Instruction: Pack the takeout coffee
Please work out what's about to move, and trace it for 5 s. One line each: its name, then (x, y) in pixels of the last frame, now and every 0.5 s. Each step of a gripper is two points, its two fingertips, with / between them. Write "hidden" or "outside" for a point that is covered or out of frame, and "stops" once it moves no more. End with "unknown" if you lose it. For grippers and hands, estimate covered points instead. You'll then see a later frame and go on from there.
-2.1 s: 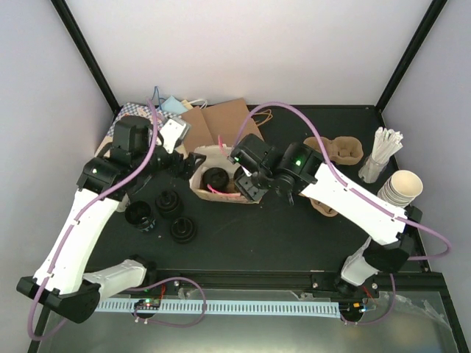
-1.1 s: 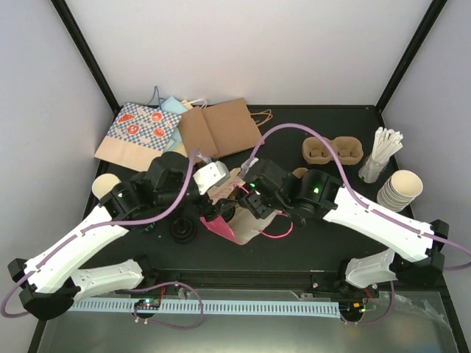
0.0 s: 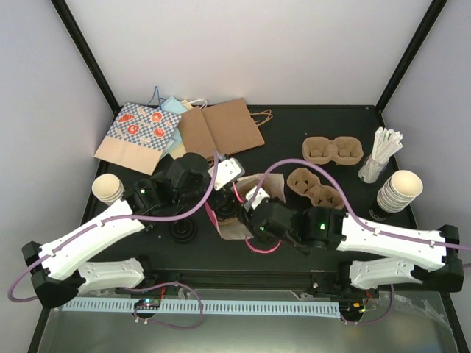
cream and pink paper bag: (247, 206) (249, 217) (249, 217) (252, 217) (253, 217) (253, 217) (255, 218) (257, 218) (255, 217) (251, 217) (249, 217)
coffee cup with black lid: (227, 207) hidden hidden hidden hidden hidden (237, 218) stops
robot's left gripper: (236, 180)/(236, 180) (239, 206)/(239, 207) (239, 208)/(239, 209) (241, 210)/(241, 211) (242, 208)/(242, 209) (241, 204)/(241, 205) (242, 202)/(242, 203) (247, 210)/(247, 211) (236, 196)/(252, 223) (192, 156)/(218, 161) (209, 177)/(226, 177)
robot's right gripper: (249, 221)/(265, 206) (251, 230)/(266, 215) (258, 225)/(275, 211) (256, 223)/(274, 211) (253, 221)/(271, 209) (248, 223)/(265, 211) (256, 224)/(274, 214) (257, 216)/(275, 207) stops

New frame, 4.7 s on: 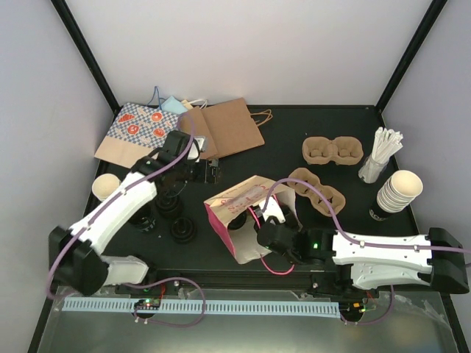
cream and pink paper bag: (250, 217) (249, 216) (250, 215) (252, 213) (253, 211) (254, 211) (253, 212) (251, 211) (246, 205) (244, 200) (241, 201)
coffee cup with black lid: (236, 217) (235, 216) (235, 213) (238, 212) (240, 210) (242, 210) (244, 210) (242, 208) (237, 205) (234, 210) (232, 205)
coffee cup with black lid: (268, 211) (268, 211) (268, 210) (269, 208) (270, 206) (271, 205) (270, 204) (268, 201) (264, 196) hidden (249, 194)
robot's left gripper: (199, 170)/(223, 171) (217, 181)/(232, 180) (232, 187)/(244, 186) (223, 176)/(237, 174) (236, 177)/(249, 175) (247, 177)/(253, 176) (252, 178)/(254, 178) (252, 182)/(254, 181) (249, 184)/(253, 183) (243, 172)/(253, 170) (211, 143)/(227, 142)
robot's right gripper: (258, 217)/(275, 207) (254, 219)/(271, 207) (253, 218)/(269, 207) (257, 214)/(273, 204) (259, 211)/(276, 201) (258, 210)/(275, 201) (256, 209)/(273, 201) (254, 205)/(271, 198) (252, 201)/(269, 193) (254, 206)/(268, 193) (249, 202)/(263, 189)

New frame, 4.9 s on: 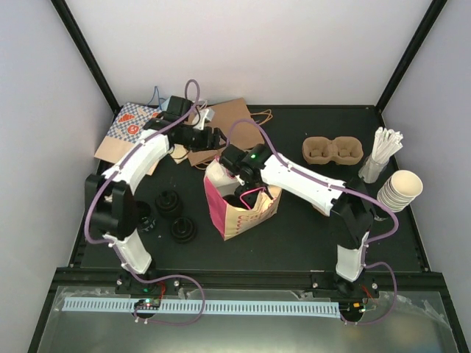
cream and pink paper bag: (241, 201) (242, 201) (242, 201) (243, 200) (246, 195) (246, 193) stops
robot's left gripper: (214, 146)/(229, 144) (193, 148)/(210, 150) (218, 179)/(226, 199) (245, 189)/(253, 203) (245, 190)/(251, 200) (240, 189)/(250, 206) (195, 179)/(216, 199) (179, 188)/(204, 203) (176, 189)/(203, 200) (184, 191)/(210, 202) (190, 188)/(214, 199)
robot's right gripper: (249, 202)/(263, 189) (250, 202)/(264, 190) (250, 202)/(264, 190) (251, 202)/(264, 190) (247, 199)/(269, 181) (248, 185)/(274, 168) (257, 156)/(289, 142) (291, 157)/(327, 148) (354, 144)/(378, 151) (369, 148)/(381, 153) (368, 138)/(379, 142)

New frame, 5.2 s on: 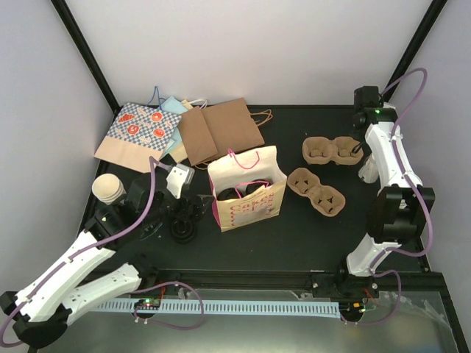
white wrapped straw: (377, 152) (377, 152) (377, 152) (380, 137) (332, 126) (298, 141) (283, 161) (270, 182) stops
robot's left gripper: (188, 186)/(213, 198) (186, 184)/(211, 195) (185, 183)/(210, 194) (183, 183)/(208, 195) (181, 186)/(205, 198) (176, 189)/(201, 201) (175, 189)/(200, 200) (173, 190)/(198, 201) (181, 187)/(205, 198) (187, 181)/(211, 194) (187, 178)/(211, 191)
robot's right gripper: (369, 136)/(380, 141) (374, 134)/(380, 136) (380, 132)/(380, 132) (393, 111)/(393, 111) (358, 106)/(358, 106) (330, 123)/(330, 123) (303, 133)/(308, 131) (328, 119)/(349, 121) (367, 130)/(381, 132) (378, 131)/(388, 133) (373, 127)/(383, 129)

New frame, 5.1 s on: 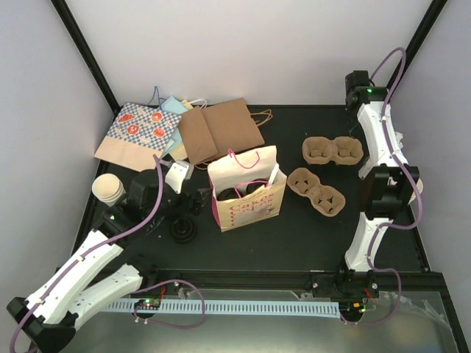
white wrapped straw: hidden hidden hidden hidden hidden hidden hidden (362, 127) (344, 123) (298, 122) (292, 138)
robot's right gripper: (373, 127)/(383, 128) (377, 131)/(380, 131) (380, 127)/(380, 127) (376, 122)/(386, 123) (373, 129)/(384, 129) (381, 130)/(382, 130) (382, 116)/(382, 116) (405, 101)/(405, 101) (356, 109)/(356, 109) (318, 106)/(318, 106) (298, 134)/(298, 134)

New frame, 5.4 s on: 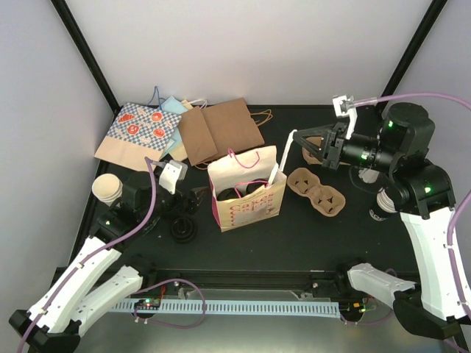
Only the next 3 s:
white wrapped straw: (287, 151) (274, 158) (271, 183) stops
robot's left gripper: (183, 176)/(207, 189) (183, 176)/(207, 189) (183, 176)/(207, 189) (163, 176)/(191, 179) (161, 179)/(189, 181) (149, 168)/(177, 166) (144, 161)/(172, 162)
robot's right gripper: (295, 135)/(295, 135) (293, 137)/(293, 137) (288, 141)/(301, 137) (302, 162)/(330, 156) (306, 175)/(332, 168) (319, 169)/(345, 167) (324, 165)/(351, 166)

